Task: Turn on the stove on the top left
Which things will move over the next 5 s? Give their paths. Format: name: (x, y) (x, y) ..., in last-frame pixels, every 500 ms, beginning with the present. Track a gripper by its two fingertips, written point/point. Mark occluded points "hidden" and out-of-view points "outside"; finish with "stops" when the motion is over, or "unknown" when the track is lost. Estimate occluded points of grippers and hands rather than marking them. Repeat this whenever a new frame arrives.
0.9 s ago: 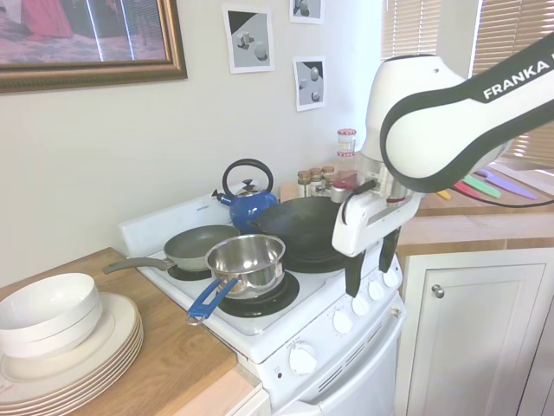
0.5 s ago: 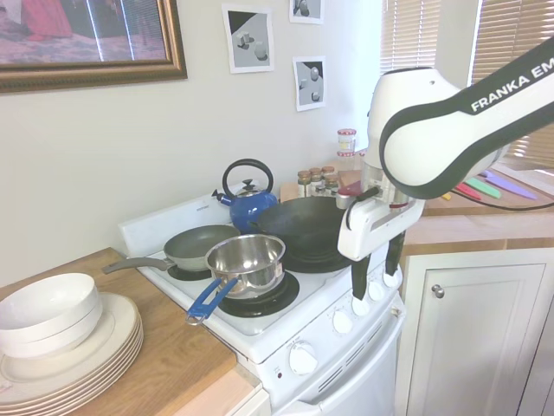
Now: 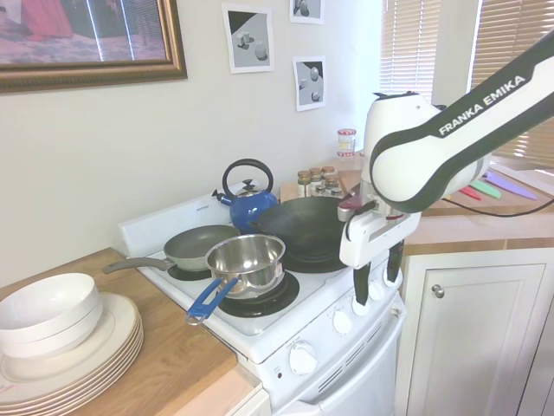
gripper: (389, 280)/(366, 299) (388, 281)/(368, 298) (383, 287)/(373, 296) (375, 289)/(373, 290) (368, 292)/(368, 292) (366, 292)/(366, 292) (365, 295)/(365, 295) (358, 296)/(358, 296) (357, 299)/(357, 299) stops

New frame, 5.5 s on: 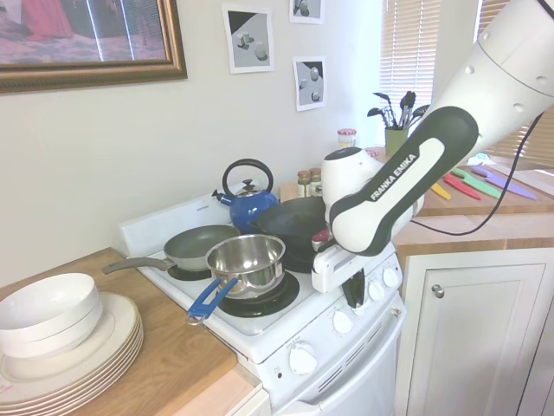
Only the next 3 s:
gripper: (356, 303)/(356, 303) (354, 307)/(354, 307) (357, 312)/(357, 312) (364, 316)/(364, 316) (359, 304)/(359, 304) (364, 300)/(364, 300) (366, 296)/(365, 297)

